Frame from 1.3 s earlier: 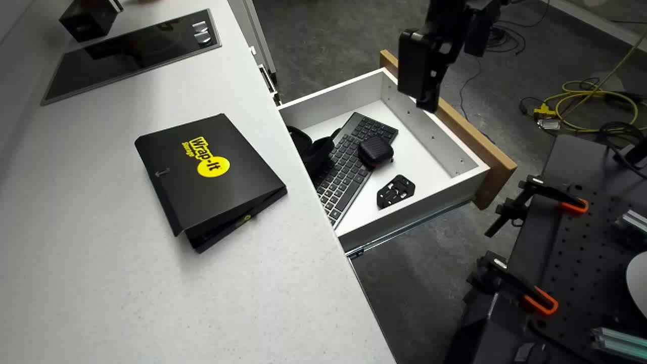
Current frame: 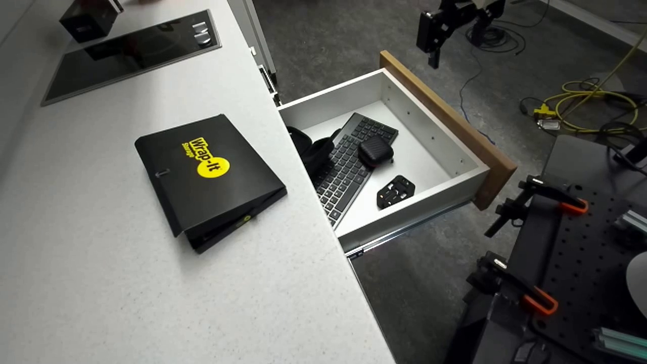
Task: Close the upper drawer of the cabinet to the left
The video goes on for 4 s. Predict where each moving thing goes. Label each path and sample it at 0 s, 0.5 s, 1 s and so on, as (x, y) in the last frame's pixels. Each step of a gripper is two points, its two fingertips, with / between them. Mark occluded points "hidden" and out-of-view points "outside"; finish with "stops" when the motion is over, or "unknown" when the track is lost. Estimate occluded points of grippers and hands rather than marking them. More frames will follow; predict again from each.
white drawer with wooden front: (378, 158) (378, 158) (375, 159) (368, 162) (361, 165) (317, 183) (299, 190) (293, 193) (257, 207)
black two-finger robot gripper: (434, 68)/(475, 44) (441, 71)/(484, 50) (440, 76)/(482, 60) (425, 86)/(465, 80) (409, 95)/(448, 99) (374, 122)/(413, 121) (376, 128)/(412, 122) (344, 131)/(381, 144) (311, 151)/(350, 160)

